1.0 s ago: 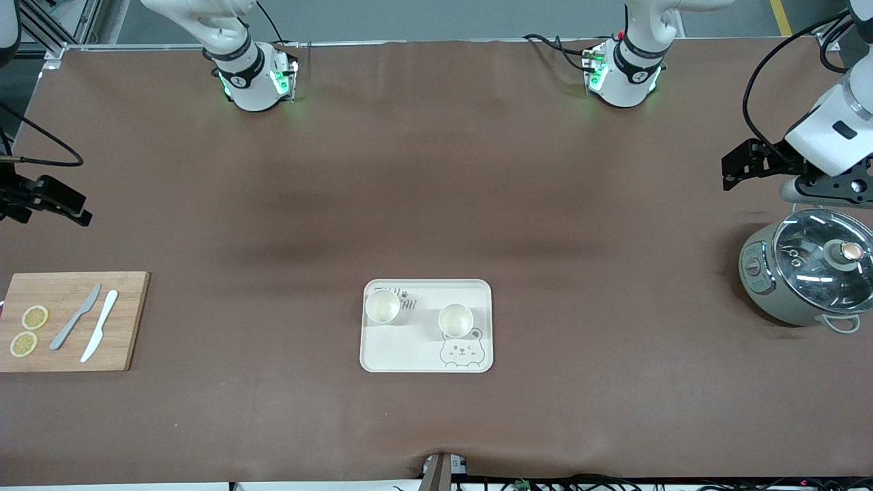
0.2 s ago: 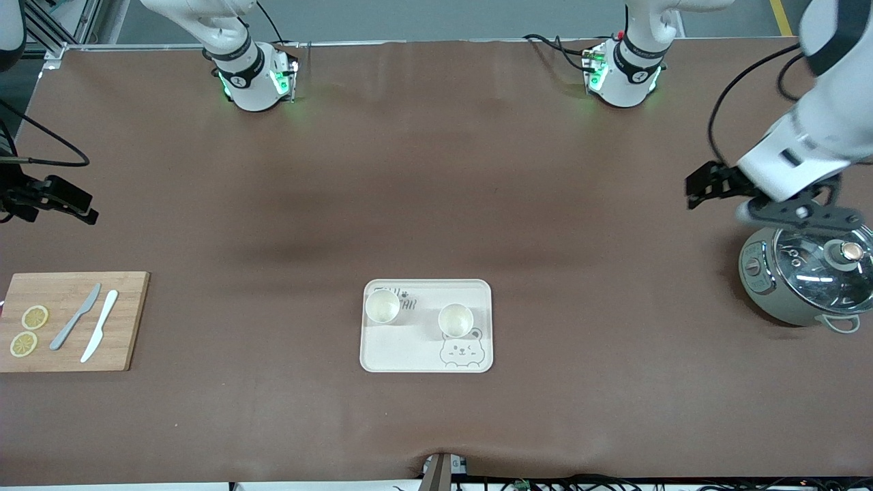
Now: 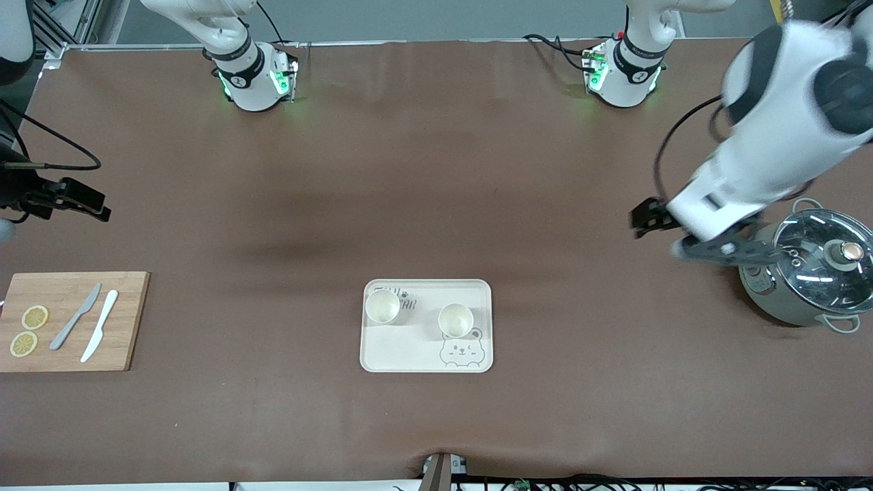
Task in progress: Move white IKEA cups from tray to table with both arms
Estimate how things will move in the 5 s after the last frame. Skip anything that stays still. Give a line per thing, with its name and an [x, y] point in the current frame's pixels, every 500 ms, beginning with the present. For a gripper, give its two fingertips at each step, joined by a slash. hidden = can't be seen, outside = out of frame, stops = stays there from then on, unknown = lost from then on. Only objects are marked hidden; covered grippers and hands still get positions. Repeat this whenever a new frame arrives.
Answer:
white cup: [383, 306] [383, 306] [383, 306] [383, 306] [383, 306] [382, 306] [379, 309] [367, 319] [314, 344] [258, 345] [203, 346]
white cup: [456, 321] [456, 321] [456, 321] [456, 321] [456, 321] [456, 321] hidden [454, 320] [474, 312] [516, 281] [557, 249]
robot's left gripper: [635, 235]/[687, 240] [525, 284]/[571, 286] [479, 307]/[521, 309] [464, 323]/[505, 324] [451, 326]/[491, 328] [450, 324]/[489, 325] [451, 323]/[472, 321] [466, 328]/[467, 328] [491, 314]/[493, 314] [553, 276]/[555, 276] [574, 247]/[575, 247]
robot's right gripper: [54, 215]/[107, 216] [149, 245]/[195, 248] [244, 300]/[282, 304] [303, 311]/[339, 313] [337, 305]/[372, 307] [345, 306]/[376, 305] [359, 309]/[362, 308] [355, 320]/[356, 320] [296, 345]/[297, 345] [225, 355]/[226, 355] [159, 355]/[160, 355]

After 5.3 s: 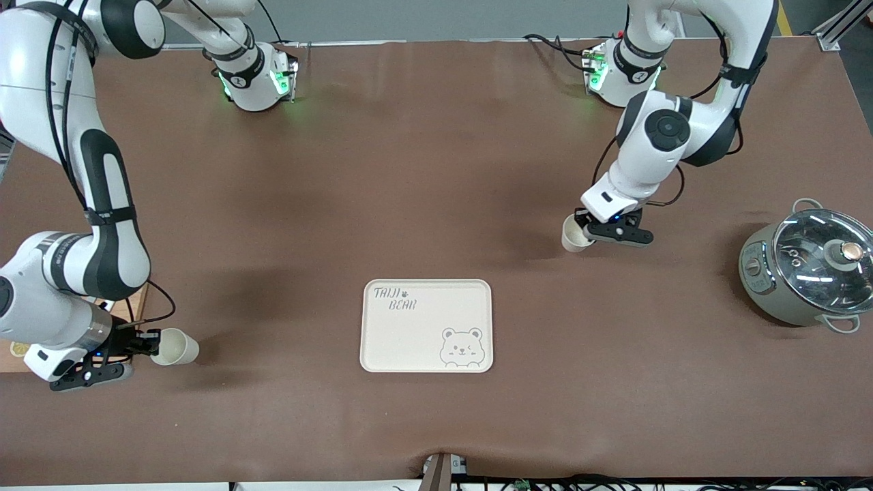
white cup: [578, 233] [597, 227] [606, 225] [602, 230] stops
robot's left gripper: [589, 240]/[590, 240] [618, 232]/[620, 232] [617, 231]/[618, 232] [613, 237]/[614, 237] [610, 240]/[612, 240] [604, 242]/[610, 244] [598, 230]/[630, 239] [603, 241]/[645, 249] [626, 277]/[671, 281] [707, 240]/[764, 244] [735, 204]/[795, 212]
robot's right gripper: [154, 352]/[155, 351] [163, 348]/[169, 347] [146, 351]/[180, 344] [122, 357]/[164, 348] [82, 324]/[129, 324] [45, 267]/[96, 269] [23, 207]/[78, 209] [46, 203]/[97, 205] [33, 196]/[87, 198] stops

